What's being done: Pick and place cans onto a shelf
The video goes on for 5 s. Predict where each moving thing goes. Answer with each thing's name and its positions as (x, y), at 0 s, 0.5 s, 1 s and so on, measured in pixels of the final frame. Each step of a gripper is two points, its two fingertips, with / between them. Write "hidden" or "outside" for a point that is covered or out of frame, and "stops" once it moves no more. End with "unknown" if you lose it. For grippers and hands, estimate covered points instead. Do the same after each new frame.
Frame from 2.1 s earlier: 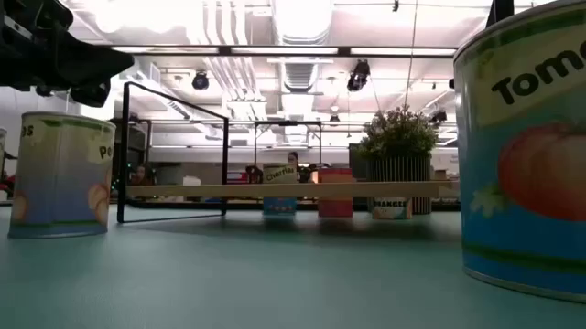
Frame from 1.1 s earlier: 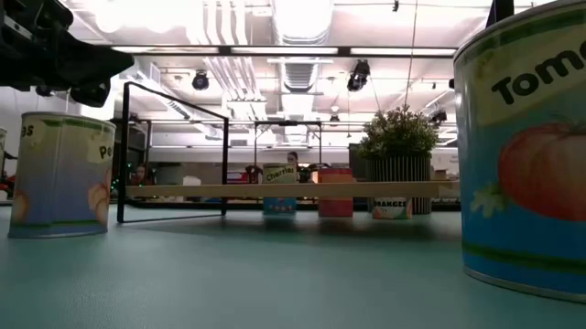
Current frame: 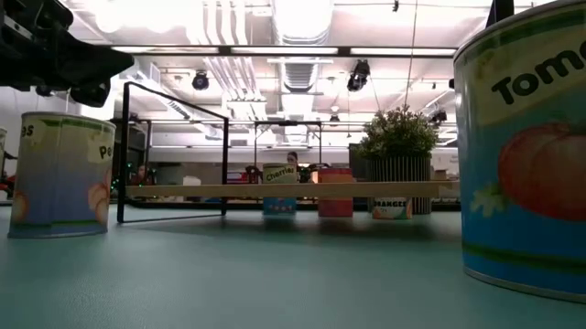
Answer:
robot's left gripper: (132, 62)/(132, 62) (130, 23)/(130, 23) outside outside outside (49, 75)/(49, 75) (54, 69)/(63, 61) (54, 103)/(100, 86) (65, 114)/(111, 101) (62, 126)/(107, 122) (62, 120)/(108, 113)
robot's right gripper: (452, 90)/(452, 90) (452, 89)/(452, 89) (458, 29)/(458, 30) (463, 16)/(463, 17) (467, 2)/(467, 3) (465, 6)/(465, 7) stops

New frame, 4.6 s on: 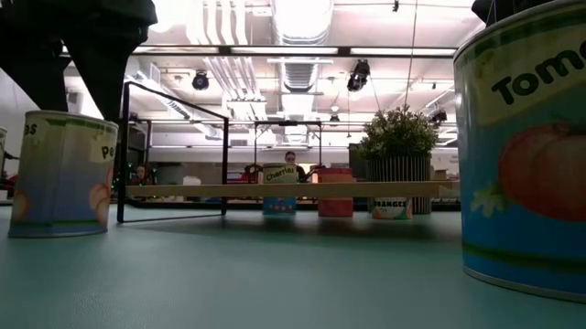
peaches can: (64, 175) (64, 175) (64, 175) (63, 175) (67, 138) (155, 83) (227, 75) (247, 96) (248, 121) (246, 132) (248, 146)
robot's left gripper: (63, 127)/(109, 123) (60, 121)/(107, 114) (57, 126)/(106, 119) (50, 140)/(97, 137) (45, 136)/(89, 129) (155, 48)/(189, 14) (215, 71)/(245, 54) (235, 83)/(265, 67) (227, 107)/(255, 102) (234, 113)/(264, 106) (237, 129)/(266, 125)

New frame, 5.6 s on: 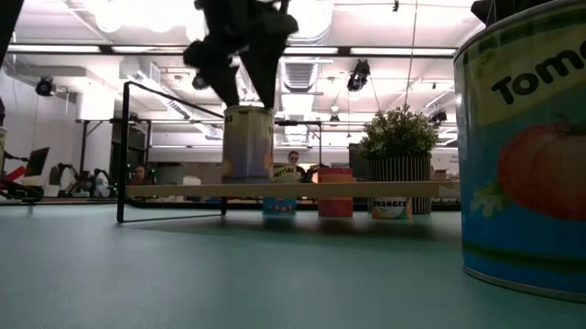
peaches can: (248, 146) (248, 146) (248, 146) (248, 146) (250, 148) (244, 152) (240, 153) stops
robot's left gripper: (239, 114)/(268, 108) (257, 65)/(273, 53) (256, 101)/(257, 100) (253, 115)/(254, 115) (255, 124)/(255, 124) (250, 128)/(250, 128) (244, 130)/(244, 130) (242, 125)/(242, 125) (261, 77)/(261, 77) outside outside
robot's right gripper: (463, 10)/(463, 10) (463, 10)/(463, 10) (463, 10)/(463, 10) (463, 10)/(463, 10) (463, 10)/(463, 10) (463, 10)/(463, 10) (463, 9)/(463, 10) (463, 9)/(463, 10) (462, 12)/(462, 12) (460, 5)/(460, 5) (416, 40)/(416, 40)

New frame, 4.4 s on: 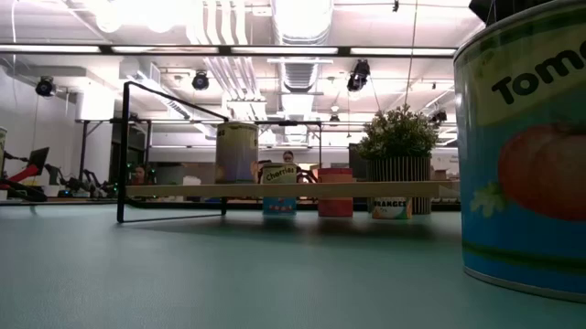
robot's right gripper: (462, 7)/(462, 8) (423, 31)/(423, 31) (381, 50)/(382, 51) (335, 65)/(335, 66) (320, 106)/(321, 106) (335, 136)/(335, 136) (338, 139)/(338, 139) (336, 152)/(336, 152) (329, 143)/(330, 143) (321, 139)/(334, 142) (315, 142)/(346, 147)

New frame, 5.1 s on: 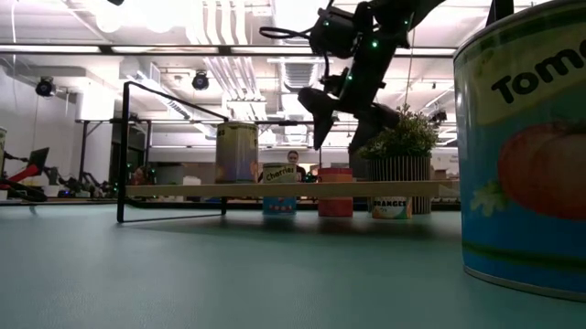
red mixed fruit can: (335, 192) (335, 192) (335, 192) (335, 191) (334, 191) (329, 156) (315, 124) (281, 102) (272, 111) (277, 120) (284, 127)
robot's right gripper: (317, 145)/(348, 150) (313, 163)/(345, 166) (312, 158)/(344, 162) (316, 170)/(348, 171) (317, 178)/(343, 178) (313, 156)/(339, 159) (301, 102)/(319, 114) (261, 68)/(278, 89) (258, 75)/(270, 100) (265, 85)/(276, 107) (270, 93)/(280, 112)

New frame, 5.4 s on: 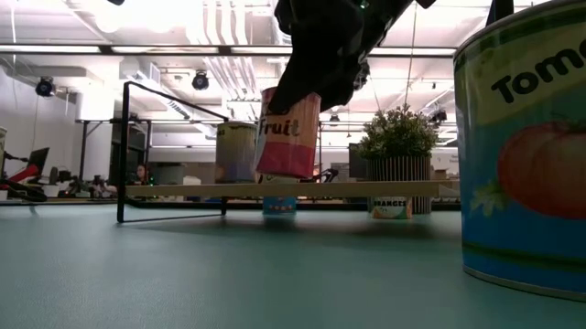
red mixed fruit can: (287, 133) (287, 135) (286, 138) (285, 141) (293, 140) (301, 139) (307, 139) (312, 138) stops
robot's left gripper: outside outside outside outside outside outside outside outside outside (80, 37)/(80, 37) outside
robot's right gripper: (272, 101)/(284, 118) (267, 88)/(281, 109) (270, 74)/(278, 89) (284, 100)/(284, 100) (293, 109)/(293, 109) (311, 114)/(311, 114) (316, 94)/(316, 94) (305, 72)/(305, 72) (312, 22)/(312, 22) outside outside

